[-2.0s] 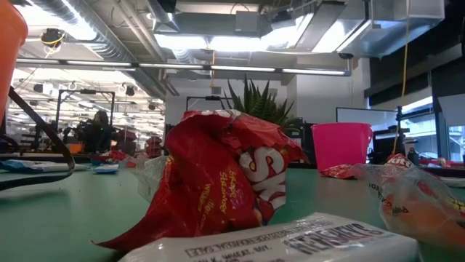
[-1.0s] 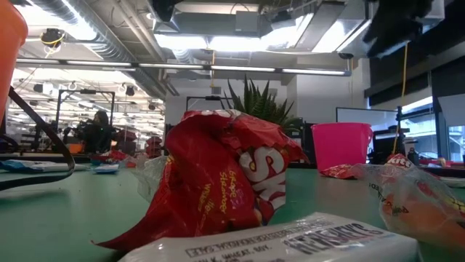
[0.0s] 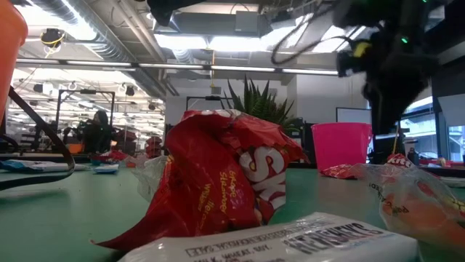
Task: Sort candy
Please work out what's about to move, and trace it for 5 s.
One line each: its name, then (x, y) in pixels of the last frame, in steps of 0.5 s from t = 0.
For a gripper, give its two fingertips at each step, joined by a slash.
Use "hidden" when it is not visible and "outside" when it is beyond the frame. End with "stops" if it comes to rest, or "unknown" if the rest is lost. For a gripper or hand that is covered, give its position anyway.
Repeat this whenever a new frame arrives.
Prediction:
small red Skittles packet: (398, 163) (394, 167) (391, 168) (389, 169) (386, 170) (385, 170) (385, 170) (385, 170) (384, 170) (381, 171) (374, 160)
robot's left gripper: outside outside outside (208, 0)/outside (207, 3)/outside (207, 4)/outside (209, 9)/outside (212, 9)/outside (210, 14)/outside (202, 42)/(198, 23) (206, 41)/(204, 23)
robot's right gripper: (380, 136)/(375, 137) (400, 166)/(393, 166) (388, 145)/(384, 149) (403, 164)/(392, 164) (397, 172)/(394, 171) (378, 134)/(378, 134) (329, 59)/(329, 59) (353, 97)/(352, 99) (389, 149)/(379, 148) (399, 178)/(390, 176) (388, 181)/(385, 180)

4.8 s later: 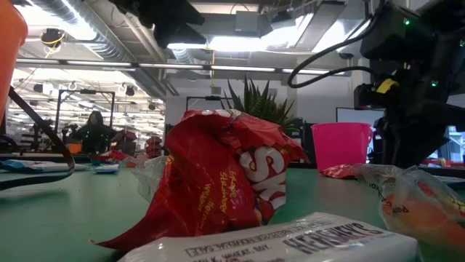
small red Skittles packet: (379, 171) (367, 145) (322, 80) (278, 36) (263, 32) (256, 23) (248, 26) (241, 30) (236, 30) hidden hidden
robot's left gripper: (206, 42)/(204, 24) (206, 41)/(204, 23) (214, 17)/outside outside (233, 32)/(244, 14) (237, 32)/(247, 12) (238, 30)/(247, 10) (239, 30)/(241, 28) (220, 24)/(220, 24) outside outside
robot's right gripper: (390, 182)/(384, 179) (382, 166)/(381, 166) (327, 80)/(327, 82) (276, 35)/(277, 36) (267, 41)/(269, 42) (261, 30)/(263, 31) (243, 33)/(245, 33) (246, 38)/(248, 38) (254, 26)/(266, 25) (280, 17)/(294, 15) (282, 22)/(296, 21)

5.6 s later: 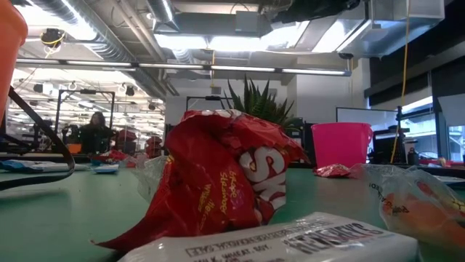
blue and white wrapped candy bar: (29, 166) (29, 166) (29, 166) (29, 166) (29, 166) (29, 166) (41, 166) (54, 167) (47, 166) (46, 168) (56, 168)
robot's left gripper: outside outside outside (84, 24)/(82, 16) (81, 111)/(83, 107) (65, 148)/(74, 146) (54, 167)/(65, 165) (76, 166)/(88, 162) (66, 149)/(75, 149) (33, 166)/(45, 169) (55, 164)/(69, 163)
robot's right gripper: (282, 22)/(296, 21) (284, 27)/(298, 26) (285, 30)/(299, 29) (291, 12)/(299, 18) (328, 33)/(333, 41) (332, 40)/(338, 47) stops

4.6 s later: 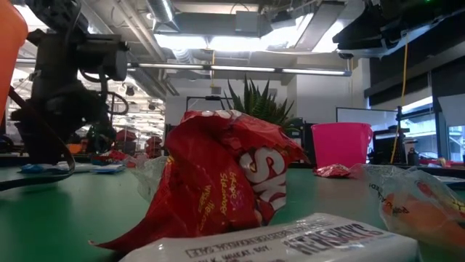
blue and white wrapped candy bar: (46, 168) (58, 167) (60, 167) (59, 167) (59, 167) (59, 167) (49, 167) (60, 161) (83, 142) (170, 68) (207, 21)
robot's left gripper: (39, 169)/(52, 170) (56, 164)/(70, 163) (58, 163)/(73, 164) (40, 160)/(54, 164) (46, 152)/(66, 152) (43, 159)/(66, 160) (37, 170)/(57, 176) (50, 171)/(59, 175) (86, 142)/(92, 143) (186, 65)/(190, 58) (212, 20)/(215, 11)
robot's right gripper: (332, 40)/(338, 47) (332, 40)/(338, 47) (332, 40)/(338, 47) (332, 39)/(338, 47) (332, 40)/(338, 47) (332, 40)/(338, 47) (332, 40)/(338, 47) (332, 40)/(338, 47) (331, 36)/(337, 45) (318, 2)/(321, 19) outside/(278, 8)

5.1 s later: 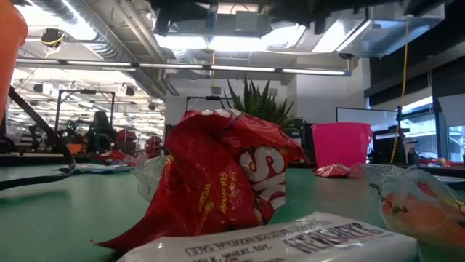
blue and white wrapped candy bar: (211, 14) (211, 11) (213, 8) (214, 6) (216, 6) (220, 9) (226, 19) (205, 37) hidden hidden hidden
robot's left gripper: (215, 13)/(218, 3) (209, 9)/(214, 1) (217, 12)/(223, 4) (219, 10)/(224, 1) (220, 9)/outside (221, 8)/outside (218, 11)/outside (213, 27)/(222, 15) (204, 118)/(215, 111) (196, 161)/(209, 157) (192, 170)/(206, 167)
robot's right gripper: outside/(268, 15) (220, 19)/(234, 26) (211, 16)/(228, 22) (220, 20)/(224, 22) (218, 18)/(219, 18) (222, 18)/(222, 18) (242, 10)/(242, 10) (268, 10)/(268, 10) (281, 10)/(284, 10) (288, 23)/(299, 23) (289, 24)/(301, 23)

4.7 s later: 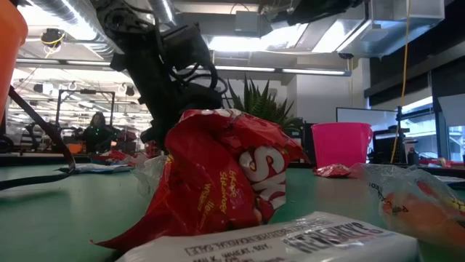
blue and white wrapped candy bar: hidden hidden hidden hidden hidden (228, 54) (248, 21) (253, 21) (256, 25) (263, 28) hidden
robot's left gripper: (193, 168)/(207, 165) (184, 172)/(197, 171) (180, 172)/(189, 173) (210, 147)/(214, 146) (226, 107)/(230, 107) (237, 47)/(240, 45) (260, 9)/(263, 5) (265, 3)/outside (265, 6)/(268, 1) outside outside
robot's right gripper: (289, 24)/(301, 23) (289, 24)/(301, 23) (289, 24)/(301, 23) (289, 25)/(301, 24) (286, 30)/(297, 32) (260, 27)/(266, 43) (252, 10)/(255, 31) (249, 9)/(252, 28) (250, 18)/(251, 19) (251, 8)/(252, 14) outside

